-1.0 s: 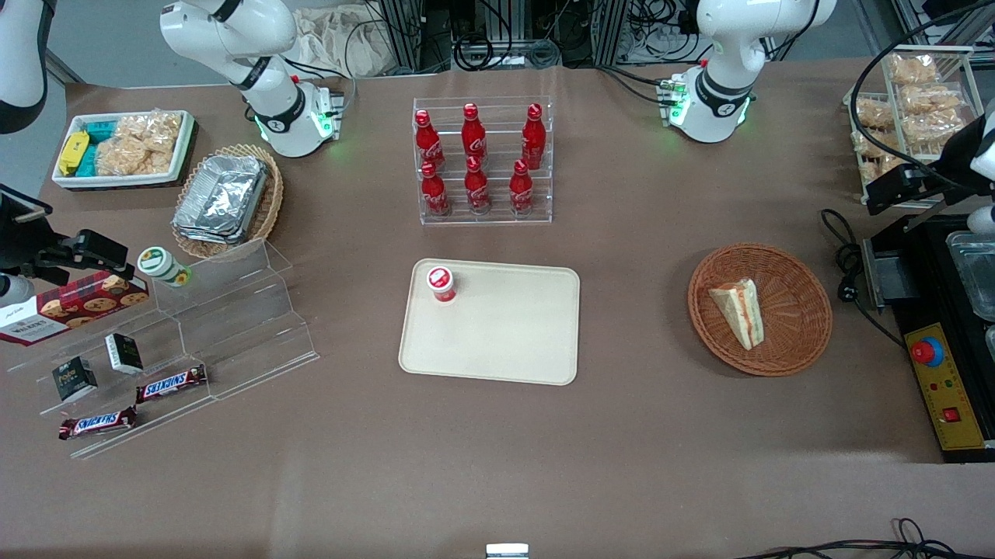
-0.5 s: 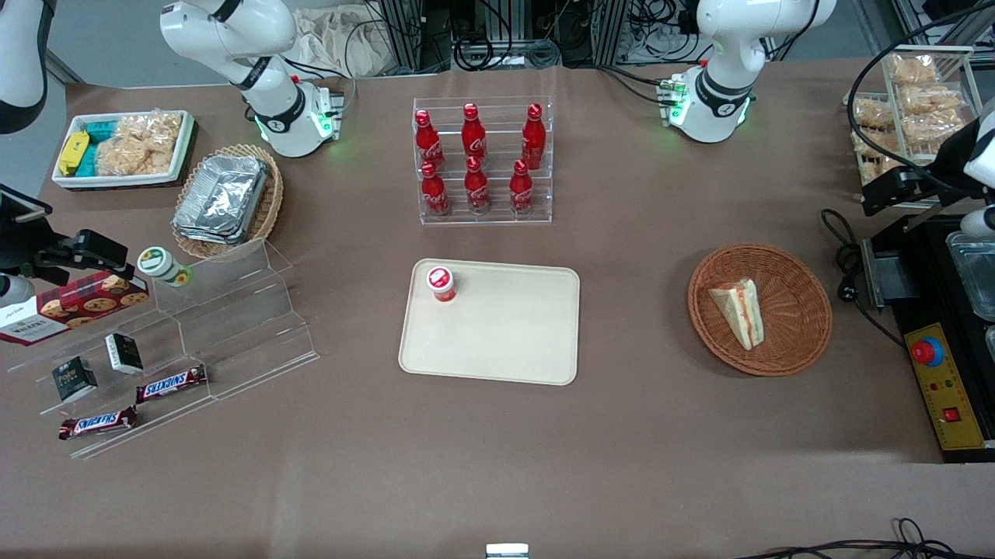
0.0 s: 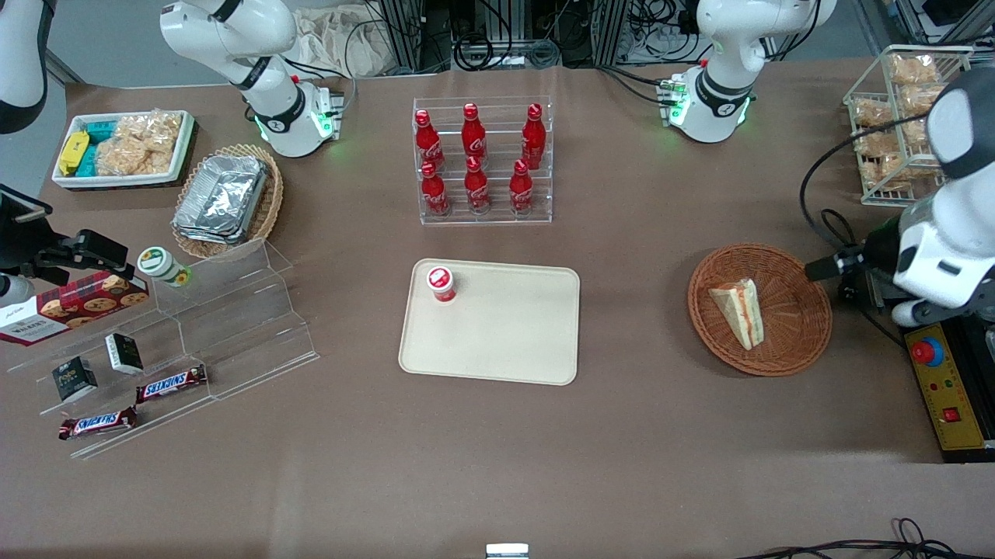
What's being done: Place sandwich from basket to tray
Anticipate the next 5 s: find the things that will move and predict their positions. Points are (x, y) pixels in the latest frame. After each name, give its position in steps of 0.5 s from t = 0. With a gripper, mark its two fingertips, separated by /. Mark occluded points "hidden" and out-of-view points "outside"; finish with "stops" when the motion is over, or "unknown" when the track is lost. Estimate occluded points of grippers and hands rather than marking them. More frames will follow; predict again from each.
wrapped triangular sandwich: (740, 311) (740, 311) (740, 311) (740, 311) (743, 297) (749, 264) (756, 231) (631, 236) hidden hidden hidden
gripper: (814, 282)/(866, 266) (762, 320)/(802, 301) (737, 326)/(773, 308) (725, 324)/(752, 311) (741, 325)/(750, 321) (774, 309)/(787, 304) (747, 241)/(763, 238) (621, 227)/(636, 223) (563, 301)/(577, 299) (546, 322)/(556, 320) (538, 328)/(557, 325)

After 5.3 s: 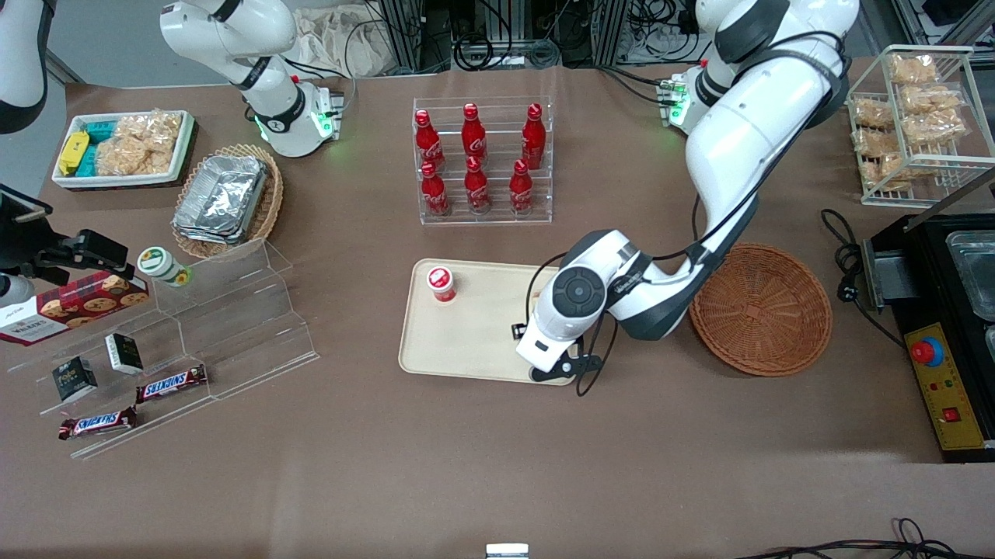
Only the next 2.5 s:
gripper: (528, 342)/(562, 335) (605, 341)/(651, 312) (748, 333)/(794, 302) (832, 317)/(889, 298) (879, 286)/(945, 274) (885, 265)/(951, 254)

